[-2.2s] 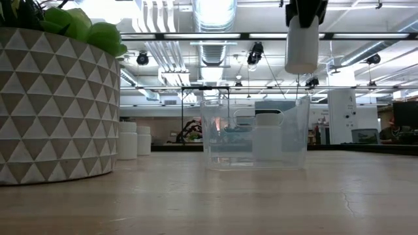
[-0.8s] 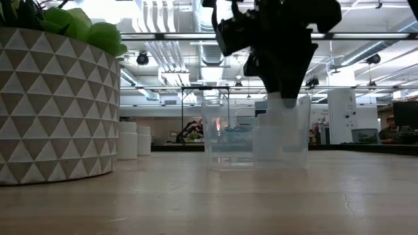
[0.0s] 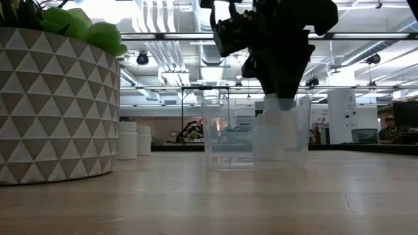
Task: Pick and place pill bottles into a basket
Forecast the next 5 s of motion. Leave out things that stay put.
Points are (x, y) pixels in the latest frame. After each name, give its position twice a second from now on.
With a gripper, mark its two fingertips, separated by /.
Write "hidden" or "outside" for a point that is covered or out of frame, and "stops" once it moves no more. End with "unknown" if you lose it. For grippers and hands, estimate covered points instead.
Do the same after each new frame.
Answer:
large white pill bottle: (280, 122) (280, 121) (283, 121) (283, 128) (282, 134) (282, 138) stops
robot's right gripper: (284, 107)/(276, 110) (285, 106)/(276, 110) (289, 105)/(278, 110) (291, 105)/(277, 111) (282, 72)/(269, 85) (271, 29)/(260, 48) (267, 21)/(258, 42) outside outside outside outside

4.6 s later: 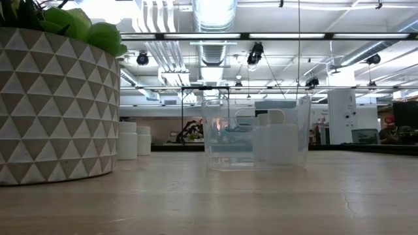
robot's left gripper: (104, 71)/(91, 67) (104, 71)/(91, 68) (104, 71)/(91, 68) (104, 71)/(91, 67) (104, 71)/(91, 68) (104, 71)/(91, 68) (104, 71)/(91, 68) (105, 65)/(93, 67) outside outside outside
robot's right gripper: outside outside outside outside outside (347, 15)/(330, 31) (346, 45)/(329, 58) stops

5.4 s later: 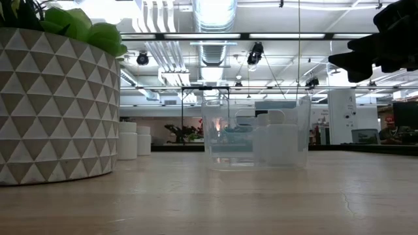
robot's left gripper: outside outside outside outside outside outside outside (151, 28)/(162, 21) (147, 60)/(157, 56) (148, 79)/(155, 78) (147, 79)/(155, 78)

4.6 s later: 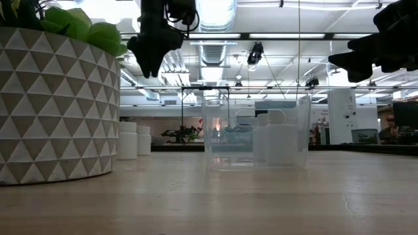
small white pill bottle: (143, 140) (143, 140) (143, 140) (143, 140) (143, 140) (143, 140) (143, 140) (143, 140) (143, 140) (142, 135) (153, 119)
robot's left gripper: (148, 80)/(155, 79) (147, 79)/(156, 78) (147, 91)/(157, 90) (134, 115)/(143, 117) (143, 121)/(152, 121) (138, 131)/(147, 132) (139, 133)/(149, 135) (138, 134)/(147, 135) (141, 134)/(146, 135) (140, 130)/(145, 131) (151, 113)/(156, 111)

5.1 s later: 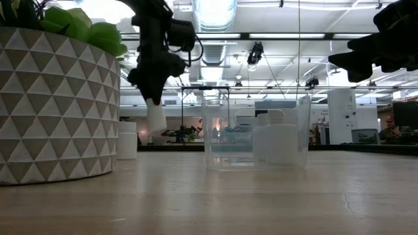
small white pill bottle: (156, 115) (172, 93) (182, 75) (183, 66) (180, 63) (192, 62) (212, 69) (221, 83) (221, 100) (222, 115) (221, 129)
robot's left gripper: (153, 109)/(158, 107) (169, 89)/(174, 85) (180, 67)/(186, 60) (175, 61)/(180, 53) (175, 59)/(181, 52) (179, 59)/(187, 52) (203, 64)/(212, 56) (218, 81)/(228, 75) (214, 99)/(223, 95) (216, 104)/(225, 101) (216, 117)/(225, 116)

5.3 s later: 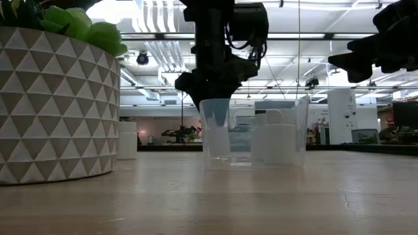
robot's left gripper: (212, 124)/(221, 123) (211, 125)/(220, 125) (211, 125)/(220, 125) (209, 126)/(223, 125) (219, 103)/(234, 98) (196, 70)/(212, 62) (160, 71)/(173, 69) (140, 83)/(151, 80) (130, 93)/(141, 91) (131, 103)/(142, 102) (123, 116)/(133, 117)

